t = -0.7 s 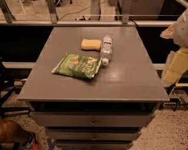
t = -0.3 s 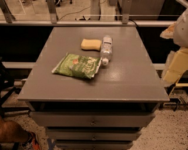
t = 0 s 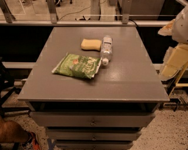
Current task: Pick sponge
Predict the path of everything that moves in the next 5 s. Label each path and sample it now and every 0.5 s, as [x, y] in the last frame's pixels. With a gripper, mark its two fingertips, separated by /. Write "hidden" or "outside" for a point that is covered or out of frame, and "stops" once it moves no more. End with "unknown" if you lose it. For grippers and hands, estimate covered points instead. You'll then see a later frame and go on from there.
robot gripper with yellow fingers: [162, 79]/[159, 33] [153, 64]/[151, 26] [145, 57]/[144, 22] [138, 53]/[138, 20] [129, 51]/[130, 20] [118, 53]/[119, 23] [110, 53]/[110, 25] [104, 52]/[102, 26] [96, 51]/[95, 26] [91, 50]/[91, 26] [89, 50]/[95, 28]

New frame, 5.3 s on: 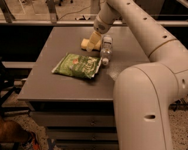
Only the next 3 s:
yellow sponge: [91, 45] [91, 45] [91, 45] [91, 45] [91, 45] [89, 41] [85, 31]
robot gripper with yellow fingers: [89, 51]/[94, 30] [89, 53]/[95, 33] [88, 55]/[95, 36] [89, 52]/[93, 39] [89, 50]/[92, 41] [88, 46]/[91, 38] [84, 37]/[87, 28]

